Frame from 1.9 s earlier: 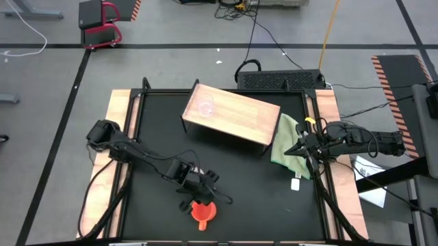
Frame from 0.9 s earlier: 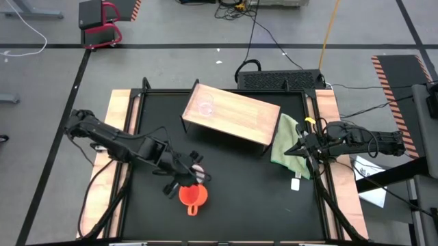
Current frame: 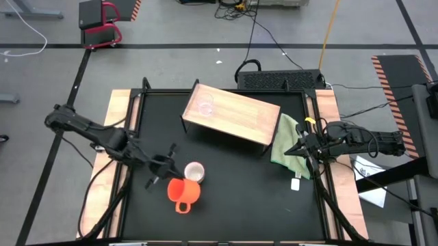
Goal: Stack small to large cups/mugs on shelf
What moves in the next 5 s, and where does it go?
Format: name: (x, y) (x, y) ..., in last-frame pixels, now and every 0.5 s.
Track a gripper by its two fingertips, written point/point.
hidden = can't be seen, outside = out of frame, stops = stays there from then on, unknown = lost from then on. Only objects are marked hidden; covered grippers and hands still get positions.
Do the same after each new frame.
orange mug: (183, 193) (180, 180) (179, 176) (179, 171) (182, 164) (193, 154) (206, 139) (218, 117) (226, 102) (236, 92) (232, 99)
left gripper: (183, 180)/(184, 178) (175, 167)/(177, 165) (172, 164)/(174, 161) (171, 159)/(172, 156) (174, 152)/(175, 150) (185, 143)/(185, 140) (199, 128)/(200, 125) (212, 105)/(213, 102) (221, 89)/(222, 86) (233, 79)/(234, 77) (232, 87)/(233, 84)

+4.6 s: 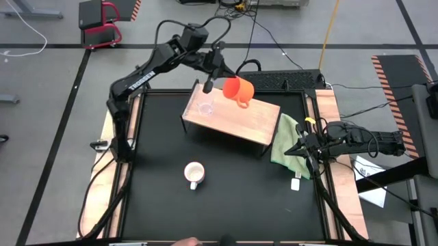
orange mug: (239, 90) (231, 101) (227, 109) (226, 112) (225, 113) (223, 116) stops
left gripper: (235, 78)/(237, 75) (231, 90)/(233, 87) (229, 98)/(230, 95) (227, 101)/(229, 98) (227, 102)/(229, 100) (227, 105)/(229, 102) (228, 106)/(230, 103) (230, 106)/(233, 104) stops

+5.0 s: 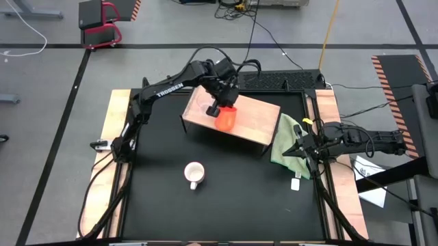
orange mug: (226, 118) (230, 120) (229, 156) (220, 165) stops
left gripper: (231, 109)/(233, 106) (227, 108)/(237, 100) (228, 109)/(238, 100) (228, 110)/(238, 101) (226, 113)/(236, 104) (218, 119)/(226, 110) (209, 136)/(215, 130) (207, 148)/(210, 143) (215, 159)/(216, 156) (216, 170)/(216, 167) (216, 168)/(217, 166)

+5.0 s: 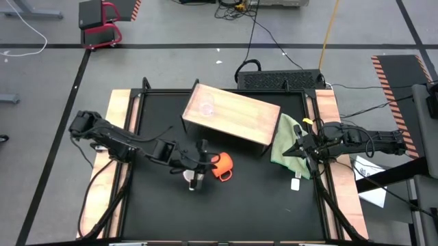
left gripper: (216, 168)/(217, 166) (205, 160)/(205, 158) (192, 152)/(192, 150) (188, 152)/(188, 149) (188, 154)/(188, 152) (188, 156)/(188, 153) (188, 159)/(188, 156) stops
right gripper: (283, 155)/(282, 153) (283, 155)/(282, 153) (275, 157)/(274, 155) (266, 168)/(266, 166) (253, 177)/(252, 175) (239, 181)/(238, 178) (234, 181)/(233, 178) (231, 181)/(228, 177) (227, 181)/(222, 176) stops

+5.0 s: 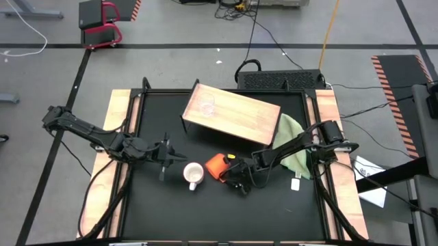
orange mug: (218, 167) (216, 172) (213, 169) (211, 166) (213, 153) (224, 133) (227, 128) (228, 123) (229, 118) (229, 115) (227, 122)
left gripper: (188, 160)/(188, 157) (187, 163)/(187, 160) (187, 163)/(187, 160) (186, 164)/(187, 162) (186, 165)/(187, 163) (186, 165)/(187, 163) (186, 166)/(187, 163) (185, 168)/(185, 165) (184, 170)/(184, 168) (182, 173)/(183, 170) (181, 174)/(182, 172)
right gripper: (224, 182)/(220, 176) (220, 184)/(219, 182) (219, 185)/(218, 182) (217, 184)/(215, 181) (217, 171)/(217, 169) (225, 153)/(225, 150) (227, 147)/(227, 144) (225, 141)/(226, 138) (223, 136)/(225, 133) (221, 132)/(223, 130) (219, 138)/(221, 135)

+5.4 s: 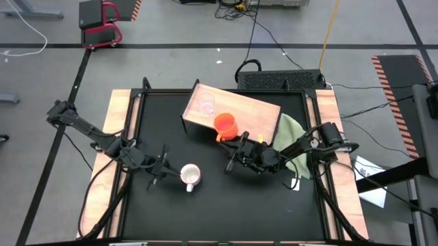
orange mug: (226, 127) (226, 123) (227, 120) (227, 122) (230, 122) stops
right gripper: (218, 142)/(220, 139) (217, 137)/(219, 134) (216, 133)/(218, 130) (216, 135)/(218, 132) (219, 135)/(221, 132) (222, 134)/(224, 131) (222, 134)/(224, 131) (222, 134)/(224, 131) (222, 135)/(224, 132) stops

